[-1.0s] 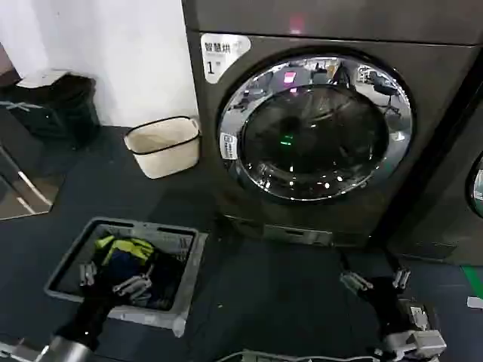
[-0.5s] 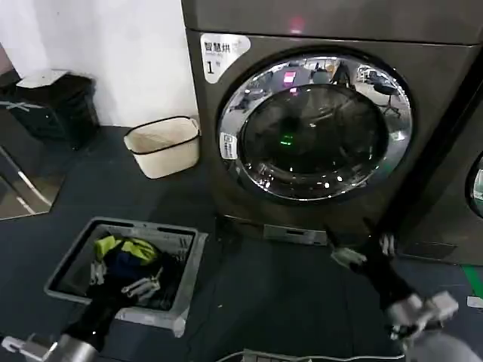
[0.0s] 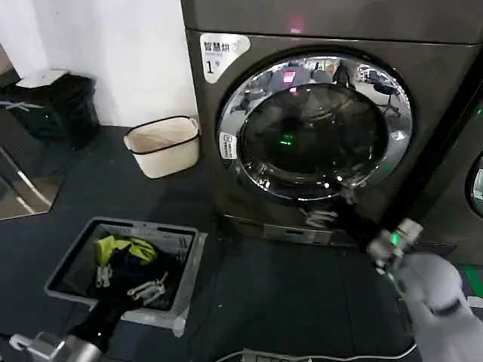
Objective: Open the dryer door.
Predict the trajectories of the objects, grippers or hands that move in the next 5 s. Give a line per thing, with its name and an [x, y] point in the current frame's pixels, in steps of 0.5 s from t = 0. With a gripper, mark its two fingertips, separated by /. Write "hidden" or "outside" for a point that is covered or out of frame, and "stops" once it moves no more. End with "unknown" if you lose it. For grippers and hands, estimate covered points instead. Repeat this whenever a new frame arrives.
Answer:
round chrome-rimmed dryer door: [315, 128] [315, 128] [315, 128] [315, 130] [314, 136] [315, 148] [319, 161] [327, 170] [329, 173] [339, 181] [382, 207]
left gripper: [110, 256]/[167, 268] [110, 257]/[168, 270] [110, 258]/[169, 272] [111, 258]/[169, 271] [107, 248]/[164, 257] [118, 216]/[160, 227] [137, 185]/[167, 200] [167, 173]/[192, 195] [208, 168]/[229, 193] [243, 178]/[264, 205] [286, 195]/[304, 227]
right gripper: [293, 201]/[325, 177] [262, 188]/[291, 164] [231, 176]/[257, 151] [216, 173]/[241, 148] [215, 191]/[240, 159] [228, 226]/[243, 182] [244, 261]/[251, 204] [263, 284]/[267, 225] [292, 270]/[286, 224] [365, 233]/[377, 197] outside

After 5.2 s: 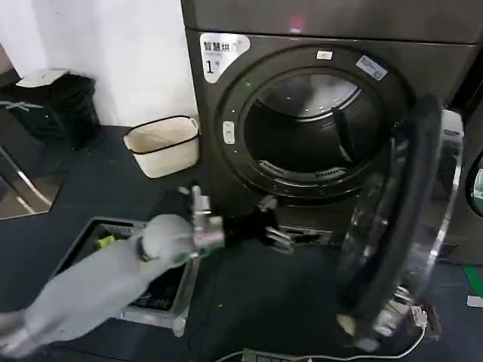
round chrome-rimmed dryer door: [402, 219] [432, 226] [452, 216] [467, 205] [465, 196] [464, 197] [467, 199] stops
left gripper: [303, 203]/[320, 237] [375, 209]/[393, 253] [411, 203]/[431, 244] [438, 196]/[460, 235] [442, 191]/[462, 234] [451, 203]/[453, 260] [303, 222]/[310, 272] [190, 245]/[195, 286] [146, 250]/[142, 287] [132, 245]/[126, 284] [123, 243]/[117, 283]

